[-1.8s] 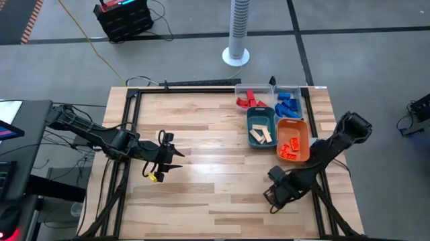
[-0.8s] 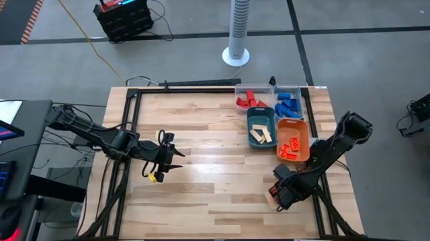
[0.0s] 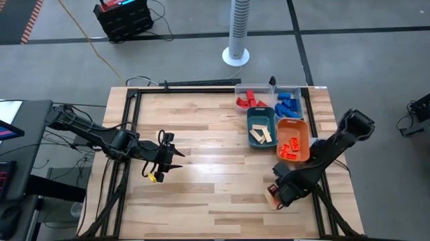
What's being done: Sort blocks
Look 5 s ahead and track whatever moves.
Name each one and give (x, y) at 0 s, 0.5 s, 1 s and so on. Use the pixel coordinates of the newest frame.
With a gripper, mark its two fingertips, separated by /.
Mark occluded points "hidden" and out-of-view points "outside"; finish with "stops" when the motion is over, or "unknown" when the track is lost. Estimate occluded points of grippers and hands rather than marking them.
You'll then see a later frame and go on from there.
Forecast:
robot's right gripper: (280, 182)/(283, 180) (283, 154)/(286, 153) (282, 151)/(289, 147) (272, 169)/(280, 162) (273, 195)/(280, 188) (274, 198)/(282, 192) (273, 197)/(281, 191) (276, 194)/(279, 192) (276, 179)/(278, 178) (269, 152)/(272, 151) (284, 146)/(287, 145)

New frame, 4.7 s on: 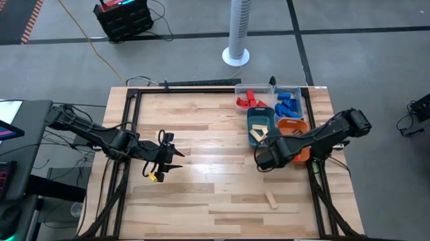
plain wooden block: (271, 200) (271, 200) (271, 200) hidden hidden hidden hidden hidden hidden (256, 129) (256, 130)
robot's left gripper: (185, 157)/(183, 166) (183, 157)/(181, 166) (183, 157)/(181, 166) (183, 157)/(182, 166) (183, 157)/(181, 166) (183, 157)/(181, 166) (183, 157)/(181, 166) (184, 156)/(182, 165) (183, 156)/(181, 165) (179, 147)/(179, 156) (176, 143)/(175, 152)
robot's right gripper: (279, 143)/(282, 141) (284, 148)/(288, 145) (271, 166)/(277, 160) (272, 205)/(279, 199) (270, 205)/(277, 200) (269, 203)/(273, 199) (263, 179)/(264, 178) (258, 137)/(260, 135) (260, 130)/(261, 128) (259, 128)/(266, 121) (262, 127)/(267, 120)

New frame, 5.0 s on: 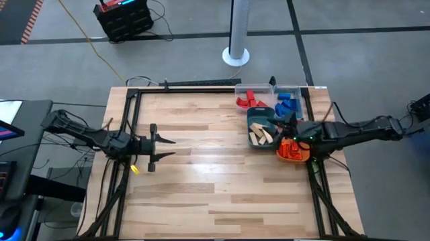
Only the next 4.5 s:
robot's left gripper: (176, 143)/(175, 152) (174, 137)/(174, 144) (174, 136)/(174, 137) (175, 139)/(175, 139) (175, 140)/(175, 140) (173, 144)/(173, 144) stops
robot's right gripper: (262, 127)/(267, 120) (265, 129)/(268, 123) (268, 126)/(270, 122) stops

